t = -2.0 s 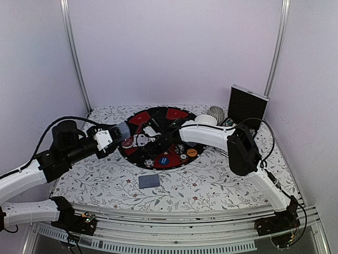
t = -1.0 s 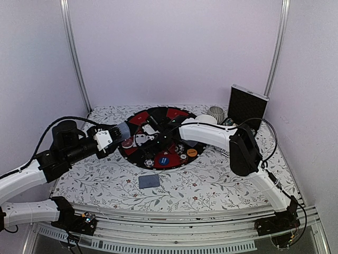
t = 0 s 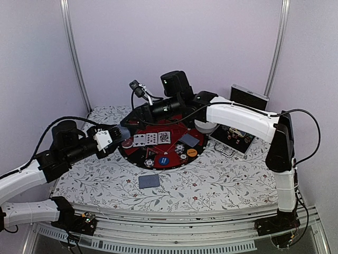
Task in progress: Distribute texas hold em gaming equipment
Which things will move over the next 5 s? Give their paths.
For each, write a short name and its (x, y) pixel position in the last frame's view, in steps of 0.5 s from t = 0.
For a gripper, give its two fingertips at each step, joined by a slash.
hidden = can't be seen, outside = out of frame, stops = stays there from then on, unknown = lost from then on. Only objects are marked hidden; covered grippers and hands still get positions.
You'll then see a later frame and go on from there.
blue-backed playing card: (121, 131) (121, 131) (122, 132) (123, 132) (124, 132) (127, 129) (140, 106) (168, 99) (174, 115) (173, 123) (176, 128)
right gripper: (120, 123)/(132, 132) (118, 131)/(126, 134) (119, 131)/(125, 134) (123, 131)/(125, 133) (126, 129)/(127, 131) (130, 124)/(131, 126) (146, 101)/(147, 103) (173, 96)/(174, 98) (178, 113)/(179, 116) (175, 122)/(176, 125) (176, 128)/(177, 131)

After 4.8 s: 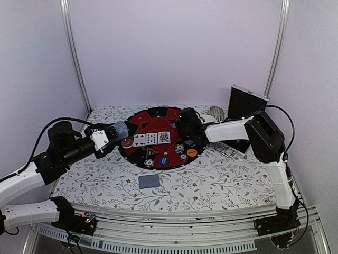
blue-backed playing card: (176, 125) (176, 133) stops
right gripper: (176, 124)/(177, 127) (176, 133)/(177, 135) (175, 134)/(176, 138) (175, 130)/(178, 136) (171, 112)/(176, 119) (139, 98)/(151, 107) (114, 126)/(125, 132) (116, 129)/(122, 133) (119, 126)/(121, 130) (121, 126)/(122, 129) (123, 125)/(124, 127)

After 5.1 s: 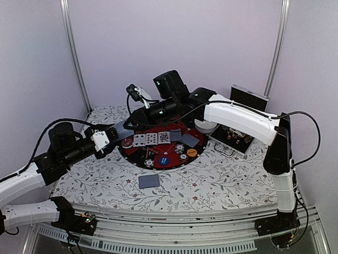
blue-backed playing card: (123, 130) (123, 130) (124, 129) (125, 127) (131, 123) (167, 106) (182, 103) (183, 111) (183, 120) (183, 123) (183, 123)
right gripper: (123, 125)/(124, 127) (123, 124)/(124, 127) (125, 122)/(126, 124) (127, 119)/(128, 121) (135, 114)/(136, 116) (169, 104)/(170, 106) (184, 103)/(185, 106) (182, 110)/(183, 113) (179, 117)/(181, 120) (179, 115)/(181, 118) (179, 106)/(183, 108)

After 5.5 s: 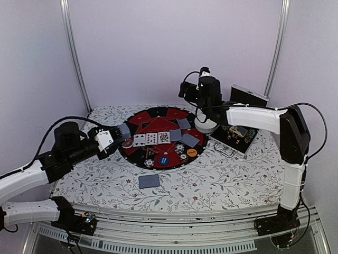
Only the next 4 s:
blue-backed card deck: (121, 133) (118, 144) (114, 156) (111, 167) stops
left gripper: (119, 130)/(121, 139) (117, 142)/(118, 151) (115, 155)/(115, 163) (113, 168)/(113, 175) (116, 153)/(117, 167) (96, 131)/(99, 145) (91, 128)/(95, 142) (92, 130)/(95, 146) (93, 133)/(96, 150)
right gripper: (179, 95)/(184, 97) (190, 102)/(197, 108) (201, 109)/(209, 119) (212, 116)/(221, 130) (222, 116)/(230, 130) (251, 113)/(255, 126) (258, 117)/(260, 131) (257, 124)/(259, 138) (257, 131)/(258, 146)

